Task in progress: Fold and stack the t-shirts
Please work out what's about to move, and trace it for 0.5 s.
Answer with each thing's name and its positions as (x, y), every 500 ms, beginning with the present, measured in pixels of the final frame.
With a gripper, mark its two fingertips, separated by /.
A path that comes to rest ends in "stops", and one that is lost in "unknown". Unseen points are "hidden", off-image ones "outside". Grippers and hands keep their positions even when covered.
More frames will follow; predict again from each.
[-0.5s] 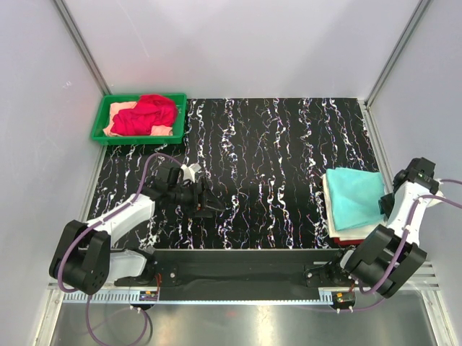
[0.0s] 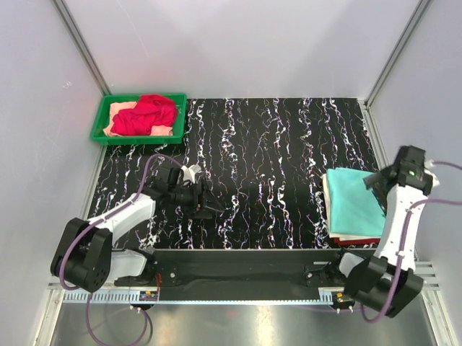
robot's right gripper: (369, 190)/(384, 214) (275, 178)/(297, 188)

